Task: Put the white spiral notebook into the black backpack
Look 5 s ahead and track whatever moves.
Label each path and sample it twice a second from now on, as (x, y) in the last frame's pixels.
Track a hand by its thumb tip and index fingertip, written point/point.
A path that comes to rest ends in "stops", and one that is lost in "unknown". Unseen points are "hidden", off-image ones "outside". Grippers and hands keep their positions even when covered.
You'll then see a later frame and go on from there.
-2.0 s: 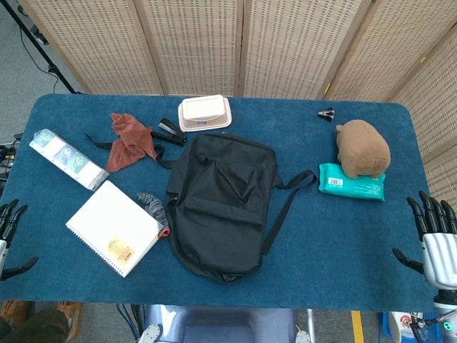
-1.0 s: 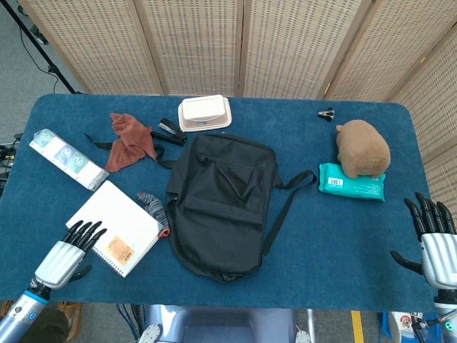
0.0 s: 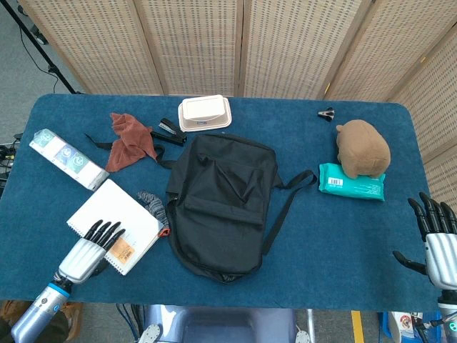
white spiral notebook: (116, 227) (119, 217) (123, 210) (124, 206) (121, 204) (118, 195) (119, 191) (117, 192) (114, 191) stops
grey knit glove with orange cuff: (151, 214) (154, 211) (157, 208) (158, 207) (159, 206) (161, 203) (157, 205) (151, 213) stops
left robot hand: (112, 257)/(125, 230) (111, 247)/(124, 220) (114, 237)/(127, 209) (116, 229)/(129, 200) (114, 227)/(128, 197) (107, 217)/(115, 200) (101, 207)/(109, 190) (97, 206)/(105, 190) (94, 204)/(101, 188) stops
right robot hand: (393, 252)/(409, 199) (393, 252)/(409, 199) (393, 253)/(408, 199) (392, 253)/(406, 200) (388, 256)/(398, 204) (357, 262)/(351, 208) (320, 260)/(301, 216) (286, 272)/(266, 236) (253, 274)/(231, 243) (239, 272)/(220, 246) (230, 267)/(211, 247)

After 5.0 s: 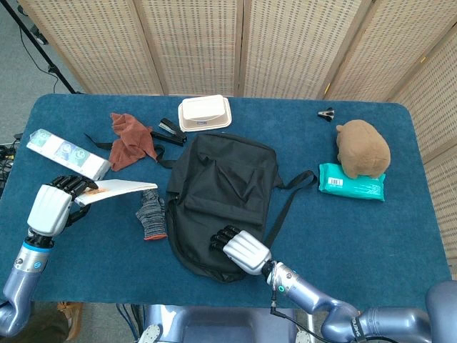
white spiral notebook: (111, 191) (111, 190) (111, 190) (111, 191) (119, 201) (140, 226) (173, 246) (207, 256) (221, 252) (221, 236) (217, 215)
left robot hand: (91, 204)/(98, 188) (90, 203)/(97, 187) (90, 203)/(97, 187) (90, 204)/(97, 189) (97, 214)/(106, 200) (113, 237)/(127, 227) (145, 254)/(162, 250) (186, 261)/(201, 260) (203, 259)/(216, 258) (203, 249)/(215, 245) (201, 233)/(209, 226)
right robot hand: (230, 267)/(211, 247) (229, 261)/(210, 241) (229, 251)/(215, 237) (230, 236)/(223, 230) (237, 215)/(232, 209) (246, 198)/(240, 191) (249, 192)/(243, 185) (248, 194)/(242, 187) (245, 197)/(239, 190) (243, 199)/(237, 193) (243, 202)/(237, 196)

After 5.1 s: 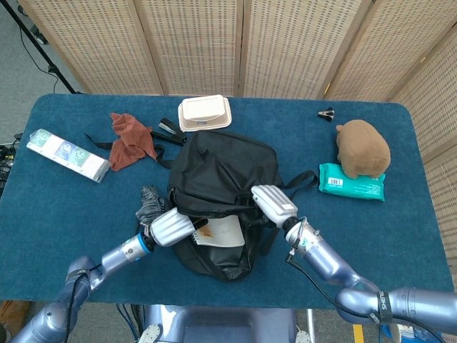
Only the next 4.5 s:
white spiral notebook: (216, 210) (215, 203) (210, 210) (206, 225) (214, 219) (219, 214) (219, 212) (218, 214) (218, 215) hidden
left robot hand: (200, 230)/(208, 222) (199, 222)/(205, 213) (196, 227)/(206, 214) (185, 236)/(196, 214) (193, 224)/(205, 201) (196, 219)/(201, 195) (190, 220)/(194, 190) (170, 226)/(180, 185) (127, 221)/(136, 172) (98, 212)/(100, 161)
right robot hand: (243, 203)/(238, 197) (245, 204)/(239, 198) (248, 201)/(242, 195) (250, 198)/(245, 191) (249, 200)/(244, 193) (246, 203)/(241, 197) (248, 201)/(242, 194) (251, 200)/(245, 193) (244, 223)/(237, 216) (235, 247)/(218, 230)

